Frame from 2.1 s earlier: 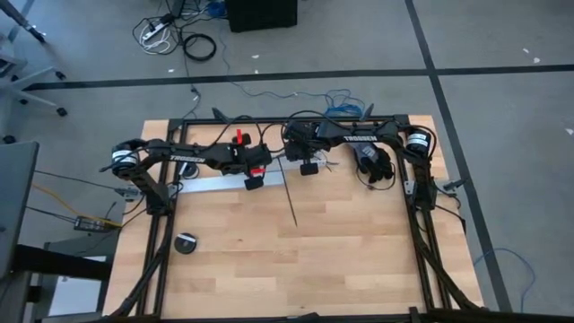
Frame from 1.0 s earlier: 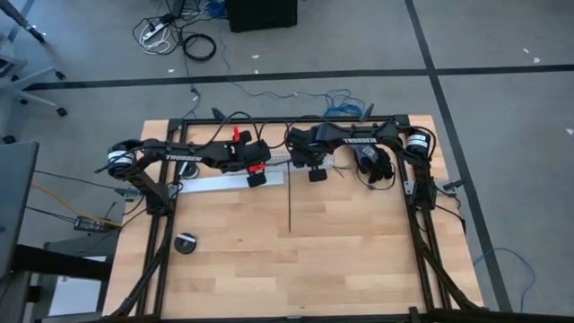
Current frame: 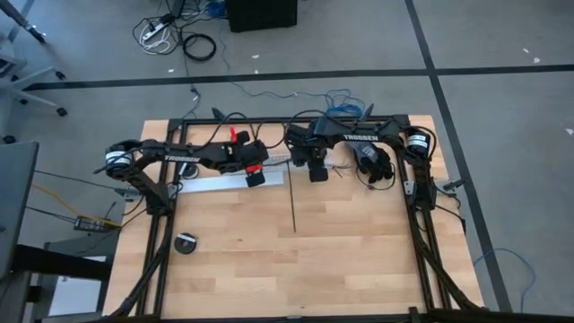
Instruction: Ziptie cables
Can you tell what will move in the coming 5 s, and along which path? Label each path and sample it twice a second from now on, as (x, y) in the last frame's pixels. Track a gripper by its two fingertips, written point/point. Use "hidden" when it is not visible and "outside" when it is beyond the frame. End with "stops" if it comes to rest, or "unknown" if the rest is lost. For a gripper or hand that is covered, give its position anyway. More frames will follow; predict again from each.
black zip tie: (291, 196) (291, 196) (291, 196) (291, 196) (291, 190) (288, 165) (286, 171) (285, 178) stops
robot's left gripper: (257, 155)/(259, 159) (257, 156)/(258, 158) (259, 155)/(260, 157) (259, 155)/(260, 157) (259, 155)/(260, 157) (259, 156)/(260, 158) (259, 156)/(260, 158) (258, 157)/(259, 159) (267, 153)/(268, 155) (272, 167)/(273, 173) (284, 167)/(284, 174)
robot's right gripper: (311, 166)/(311, 161) (279, 160)/(279, 160) (281, 161)/(281, 161) (282, 159)/(282, 159) (282, 160)/(282, 160) (286, 159)/(286, 159) (287, 161)/(287, 161) (290, 167)/(290, 167) stops

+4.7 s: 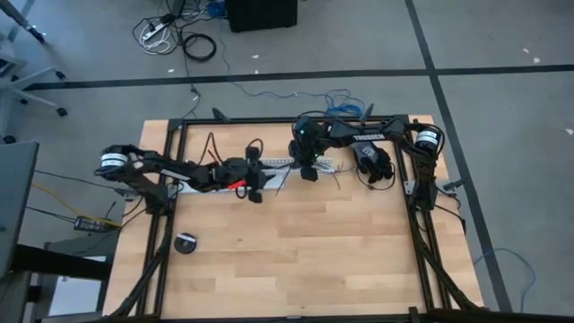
black zip tie: (284, 179) (285, 179) (285, 179) (286, 179) (285, 180) (285, 181) (285, 182) (285, 183) (286, 184) (287, 185) (288, 191)
robot's left gripper: (276, 168)/(276, 175) (288, 167)/(288, 174) (289, 167)/(289, 171) (290, 169)/(290, 169) (290, 167)/(290, 167) (289, 171)/(289, 171) (292, 170)/(292, 170) (291, 171)/(291, 171) (288, 172)/(288, 172) (287, 175)/(287, 175) (288, 182)/(288, 183)

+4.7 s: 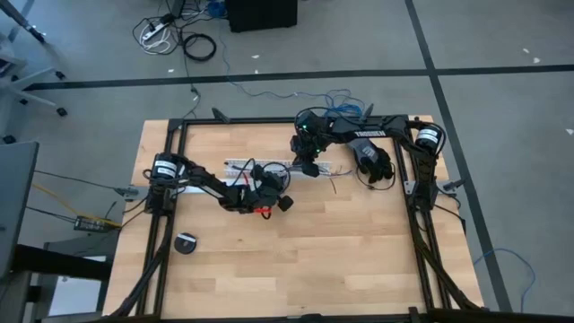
black zip tie: (287, 186) (289, 195) (291, 204) stops
robot's left gripper: (286, 177)/(286, 177) (289, 184)/(290, 187) (278, 179)/(281, 189) (245, 181)/(247, 192) (226, 175)/(230, 186) (230, 161)/(234, 172) (233, 162)/(237, 173) stops
robot's right gripper: (292, 163)/(292, 163) (293, 162)/(292, 162) (293, 160)/(293, 159) (284, 172)/(284, 172) (286, 180)/(286, 180) (305, 180)/(305, 180) (325, 173)/(326, 171) (331, 178)/(335, 167) (330, 182)/(335, 170) (332, 175)/(332, 175) (331, 171)/(331, 171)

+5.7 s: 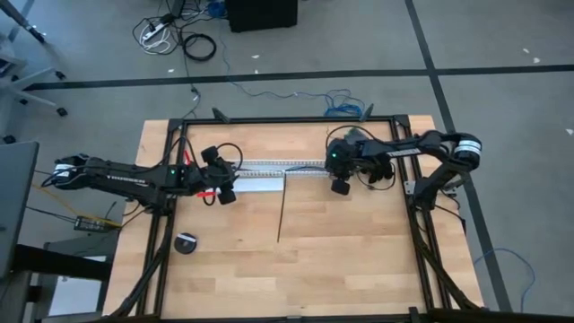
black zip tie: (283, 205) (283, 205) (283, 205) (283, 205) (283, 205) (281, 202) (280, 199) (278, 196) (277, 195) (282, 194) (290, 193)
robot's right gripper: (335, 174)/(335, 174) (335, 179)/(337, 174) (335, 176)/(338, 165) (299, 172)/(302, 162) (277, 193)/(277, 184) (267, 187)/(267, 177) (260, 173)/(261, 162) (264, 186)/(264, 173) (266, 190)/(266, 174) (269, 196)/(269, 181) (272, 189)/(273, 180)

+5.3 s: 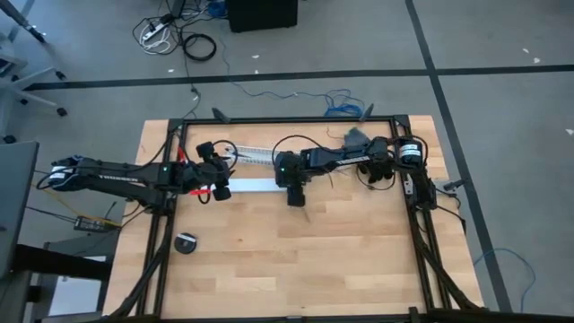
white slotted cable duct: (277, 158) (277, 158) (277, 158) (277, 158) (277, 158) (277, 158) (277, 158) (277, 158) (276, 161) (276, 170) (276, 204)
flat white duct cover: (234, 186) (244, 186) (244, 186) (275, 197) (313, 211) (330, 221) (340, 231) (350, 240) (352, 242) (352, 245) (355, 257)
black zip tie: (295, 192) (283, 196) (283, 196) (283, 196) (283, 196) (283, 196) (283, 196) (283, 196) (286, 198) (289, 208) (289, 243)
bundle of thin wires: (288, 161) (288, 161) (288, 161) (288, 161) (288, 161) (288, 161) (288, 161) (288, 161) (287, 162) (288, 171) (288, 203)
robot's left gripper: (231, 159)/(235, 170) (232, 158)/(236, 169) (233, 157)/(237, 168) (233, 157)/(237, 168) (234, 158)/(238, 169) (236, 159)/(240, 171) (237, 163)/(240, 175) (244, 158)/(245, 169) (249, 156)/(250, 166) (248, 178)/(248, 179) (241, 212)/(241, 212)
robot's right gripper: (286, 191)/(286, 184) (306, 200)/(306, 197) (290, 185)/(290, 185) (311, 197)/(311, 197) (328, 208)/(328, 208) (303, 213)/(303, 213) (325, 235)/(325, 235) (320, 236)/(320, 236) (335, 218)/(335, 218) (341, 195)/(341, 195) (340, 194)/(340, 194)

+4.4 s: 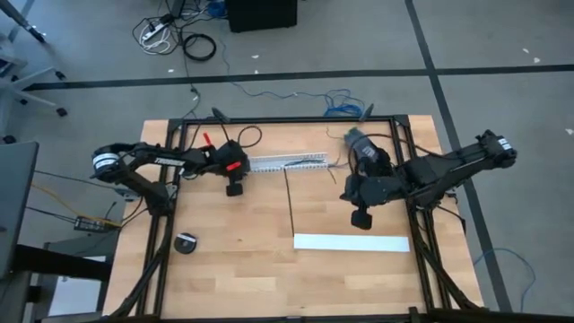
white slotted cable duct: (275, 163) (279, 198) (266, 229) stops
flat white duct cover: (352, 242) (354, 255) (358, 266) stops
black zip tie: (289, 201) (291, 236) (278, 273) stops
bundle of thin wires: (287, 164) (290, 197) (281, 228) stops
robot's left gripper: (247, 173)/(247, 175) (247, 207)/(247, 207) (231, 237)/(231, 237) (232, 238)/(231, 246) (245, 223)/(243, 233) (265, 226)/(263, 238) (268, 224)/(265, 235) stops
robot's right gripper: (340, 198)/(340, 198) (340, 194)/(340, 194) (340, 197)/(340, 197) (340, 198)/(340, 197) (334, 219)/(333, 211) (343, 268)/(342, 254) (343, 284)/(342, 268) (339, 284)/(336, 268) stops

